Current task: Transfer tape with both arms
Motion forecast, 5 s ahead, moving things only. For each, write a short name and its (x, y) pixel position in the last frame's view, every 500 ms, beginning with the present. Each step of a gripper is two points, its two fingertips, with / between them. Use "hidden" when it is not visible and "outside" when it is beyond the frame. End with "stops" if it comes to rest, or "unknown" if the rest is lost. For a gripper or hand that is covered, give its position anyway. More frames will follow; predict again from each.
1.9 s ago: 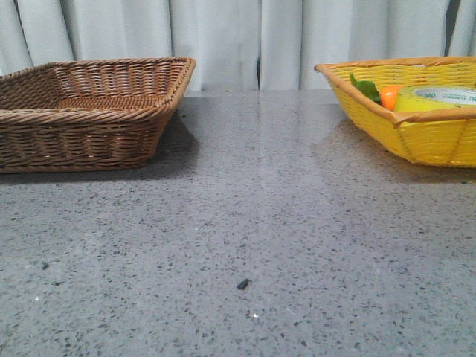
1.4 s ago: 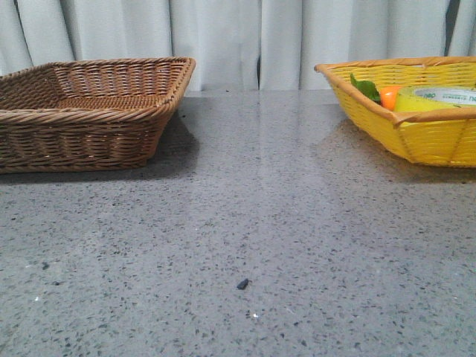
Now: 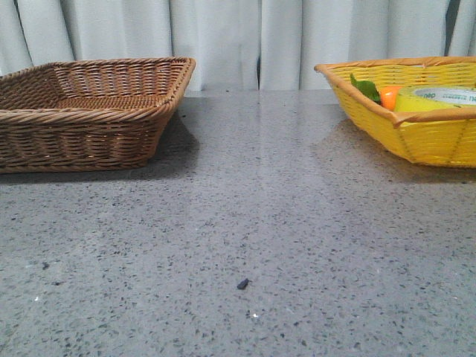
yellow tape roll: (445, 112) (445, 112) (445, 112) (445, 112) (445, 112) (445, 112) (445, 112) (443, 102) hidden hidden hidden

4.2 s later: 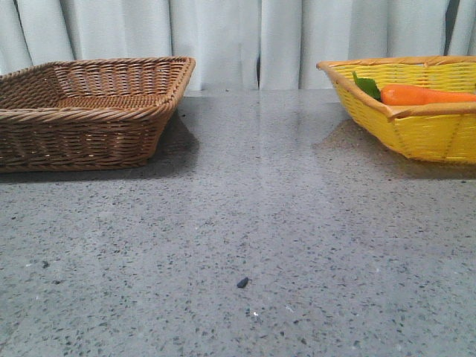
yellow tape roll: hidden hidden (239, 122) (239, 122) (239, 122) (239, 122) (239, 122) (239, 122) hidden hidden (92, 85)
left gripper: outside outside outside outside outside (240, 69)/(289, 55) (249, 98)/(293, 90) (254, 115)/(295, 112) outside outside (116, 68)/(132, 68)

